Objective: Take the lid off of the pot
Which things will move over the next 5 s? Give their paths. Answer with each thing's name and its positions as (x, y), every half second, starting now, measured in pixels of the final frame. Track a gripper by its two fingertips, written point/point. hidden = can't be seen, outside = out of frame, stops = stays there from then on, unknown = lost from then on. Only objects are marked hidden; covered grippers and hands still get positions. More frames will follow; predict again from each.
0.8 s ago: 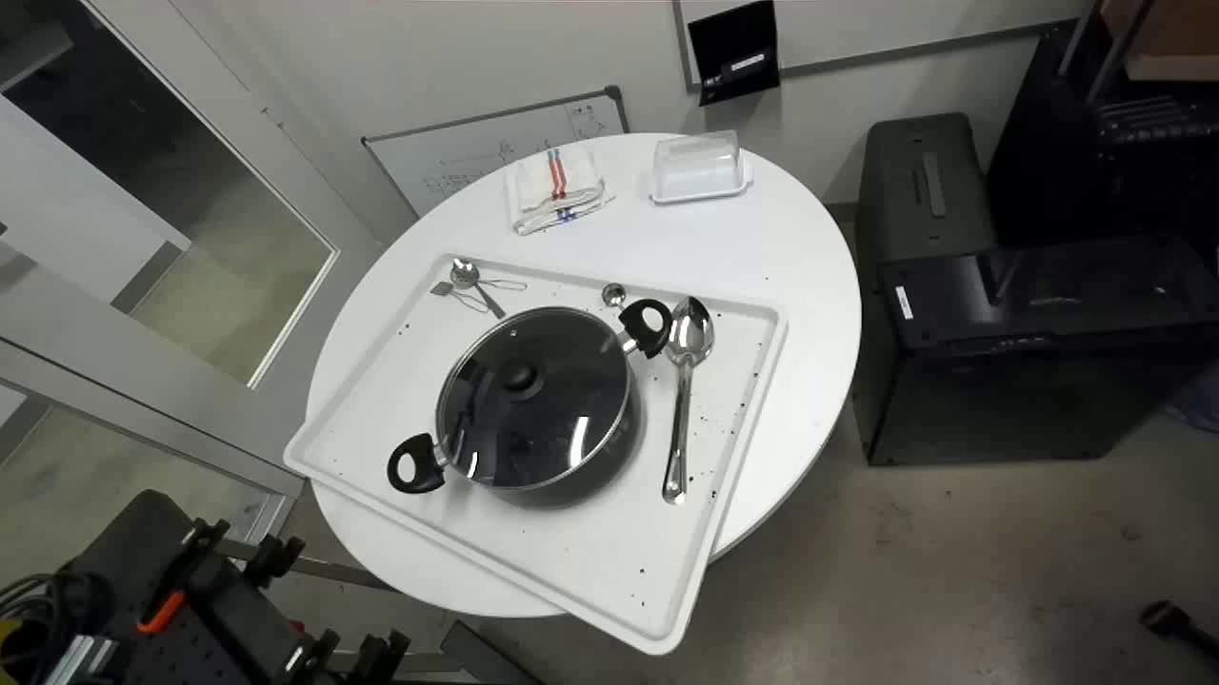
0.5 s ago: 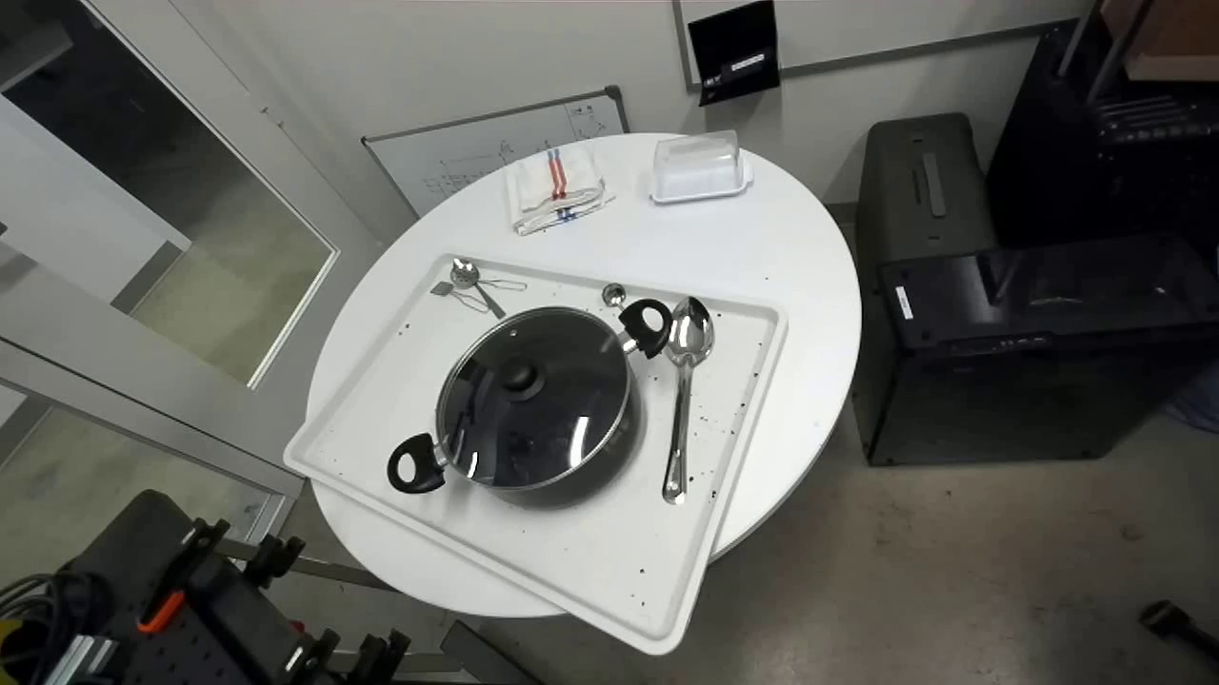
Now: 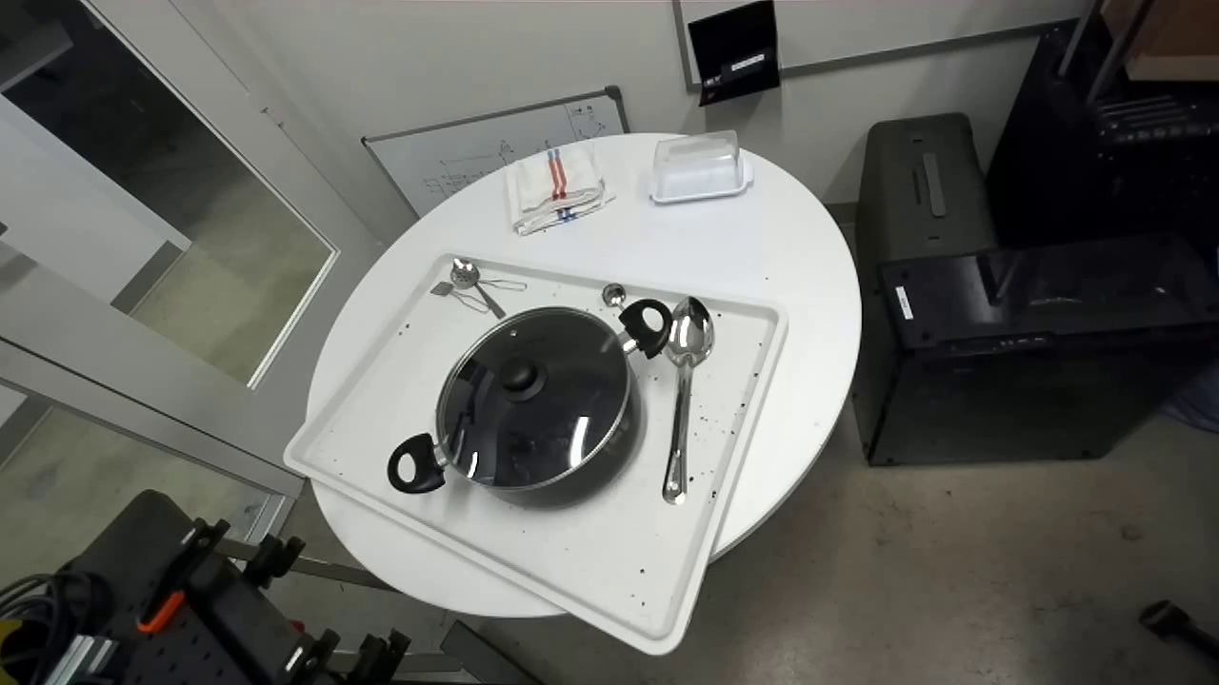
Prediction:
glass pot lid with black knob: (533, 396) (533, 396) (533, 396) (533, 396) (533, 396) (533, 396) (533, 396) (533, 396) (533, 396) (530, 390) (498, 370)
gripper: outside (88, 179)/(42, 179) (265, 255)/(209, 238) (402, 314)/(344, 292) (484, 358)/(428, 333) (532, 375)/(478, 349) (548, 384)/(496, 360) (546, 386)/(502, 365) (541, 383)/(513, 370) (539, 379)/(511, 367) (508, 350)/(478, 341)

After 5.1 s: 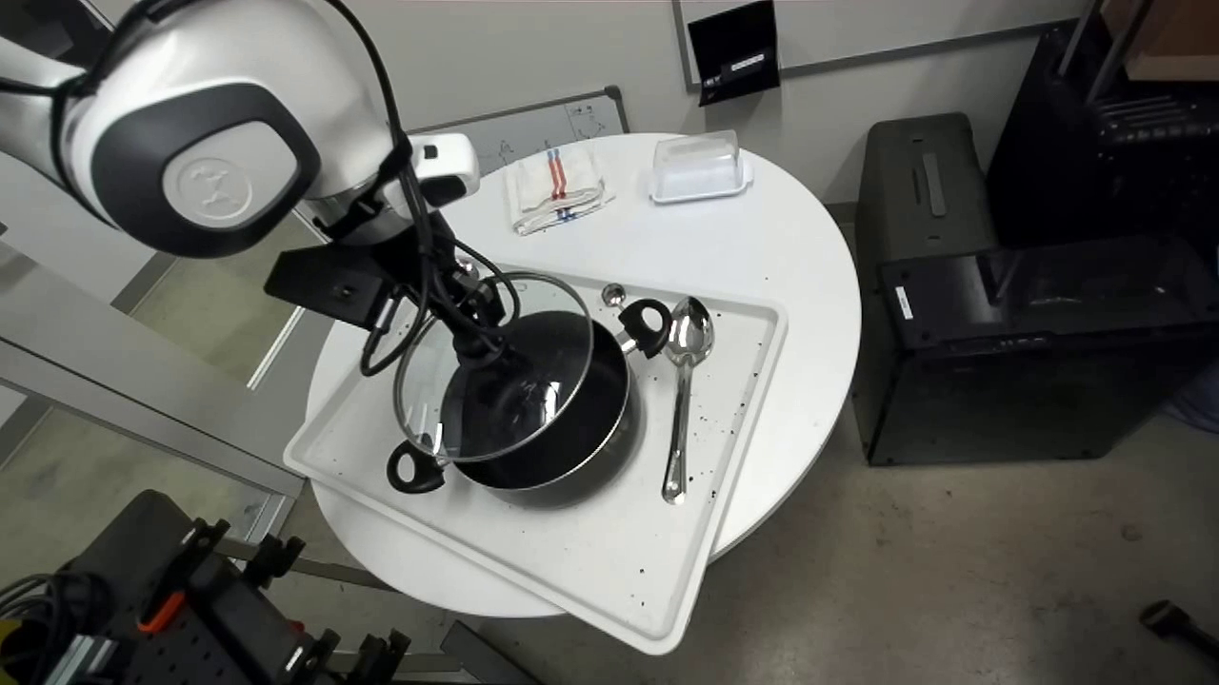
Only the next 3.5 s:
glass pot lid with black knob: (493, 367) (449, 364) (405, 361) (365, 359) (390, 375) (424, 391) stops
gripper: (500, 347)/(471, 338) (436, 330)/(405, 328) (384, 320)/(354, 327) (368, 333)/(340, 342) (395, 352)/(368, 359) (432, 372)/(406, 379) (439, 369)/(412, 377) (440, 363)/(390, 377)

